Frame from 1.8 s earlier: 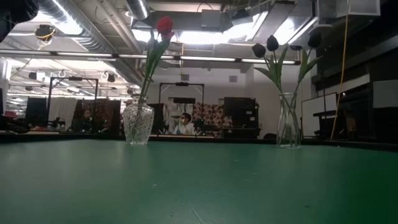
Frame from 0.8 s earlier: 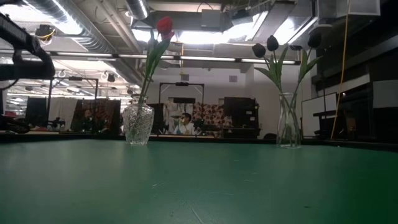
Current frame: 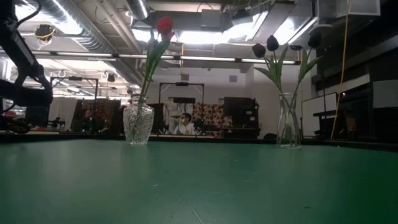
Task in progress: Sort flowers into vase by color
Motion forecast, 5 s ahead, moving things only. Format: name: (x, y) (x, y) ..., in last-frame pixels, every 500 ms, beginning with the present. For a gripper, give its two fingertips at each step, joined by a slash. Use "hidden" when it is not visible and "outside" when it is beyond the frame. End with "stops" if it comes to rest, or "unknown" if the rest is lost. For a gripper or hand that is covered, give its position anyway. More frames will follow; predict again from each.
robot's left gripper: outside outside outside outside outside outside outside outside outside outside (73, 9)/outside
robot's right gripper: outside outside outside outside outside/(312, 1) outside outside/(319, 0) outside outside (328, 2)/(311, 20) (323, 21)/(307, 37)

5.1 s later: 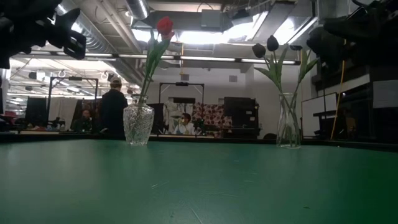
robot's left gripper: (77, 11)/(61, 0) (67, 4)/outside (69, 13)/(51, 4) (77, 20)/(62, 10) (77, 20)/(62, 10) (77, 20)/(62, 10) (77, 19)/(62, 10) (73, 14)/(56, 4) (71, 6)/outside stops
robot's right gripper: (323, 23)/(307, 40) (322, 21)/(307, 37) (322, 24)/(306, 38) (320, 39)/(306, 54) (322, 58)/(308, 71) (323, 64)/(309, 77) stops

